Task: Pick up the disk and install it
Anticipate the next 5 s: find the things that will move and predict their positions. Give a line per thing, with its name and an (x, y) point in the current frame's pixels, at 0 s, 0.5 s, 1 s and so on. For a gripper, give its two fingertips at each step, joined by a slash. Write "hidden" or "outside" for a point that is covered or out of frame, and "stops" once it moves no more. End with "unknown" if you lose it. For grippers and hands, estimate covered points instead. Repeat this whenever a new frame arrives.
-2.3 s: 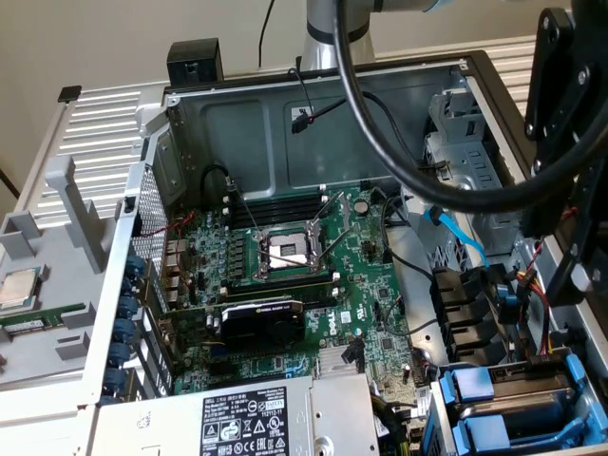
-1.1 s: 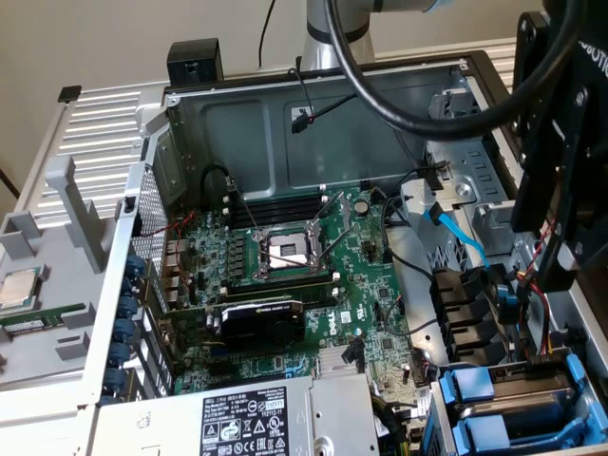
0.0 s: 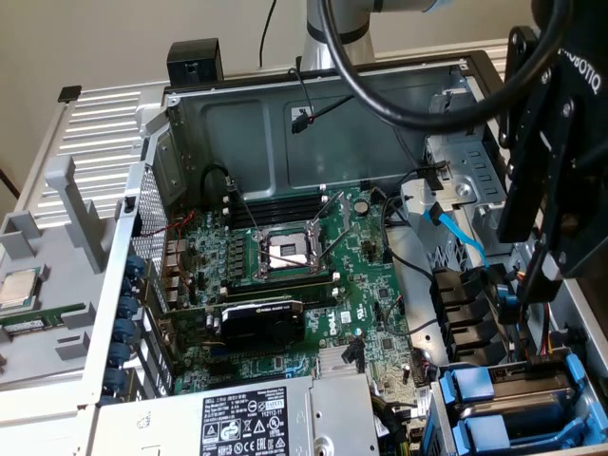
black two-finger gripper: (511, 239)/(535, 300) (508, 246)/(532, 305) (505, 243)/(529, 300) (501, 245)/(522, 306) (496, 250)/(512, 319) (497, 254)/(512, 320) (497, 256)/(512, 320) (497, 256)/(512, 320) (496, 259)/(512, 321) (496, 262)/(512, 321) (495, 265)/(512, 322)

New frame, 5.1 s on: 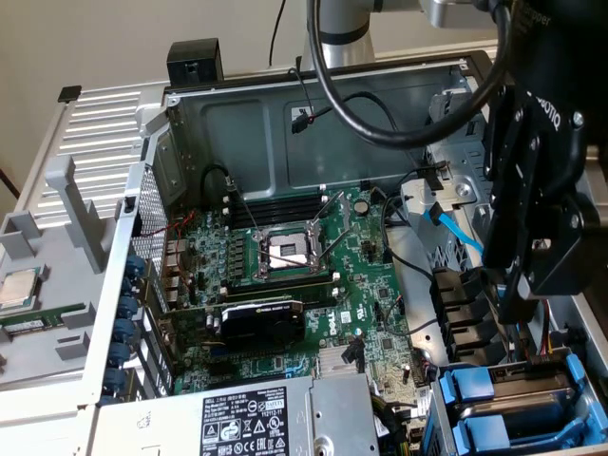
black two-finger gripper: (495, 266)/(512, 322) (495, 273)/(513, 327) (496, 280)/(513, 331) (495, 287)/(510, 333) (494, 289)/(508, 332) (493, 291)/(506, 330) (493, 292)/(505, 329) (492, 294)/(503, 327) (492, 296)/(502, 327) stops

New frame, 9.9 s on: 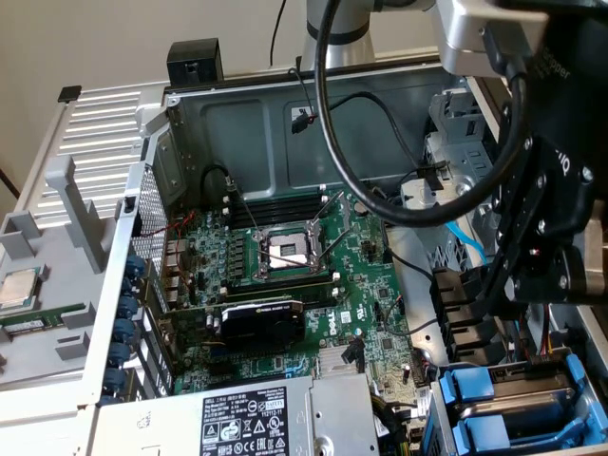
black two-finger gripper: (488, 302)/(497, 317) (488, 302)/(497, 317) (492, 308)/(500, 324) (494, 312)/(502, 328) stops

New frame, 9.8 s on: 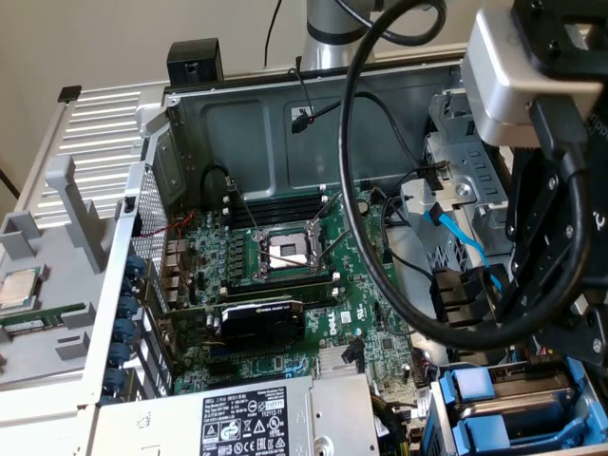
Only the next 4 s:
black two-finger gripper: (499, 317)/(506, 334) (500, 318)/(508, 335) (501, 319)/(509, 337) (503, 322)/(511, 340) (505, 324)/(513, 343) (506, 326)/(515, 347) stops

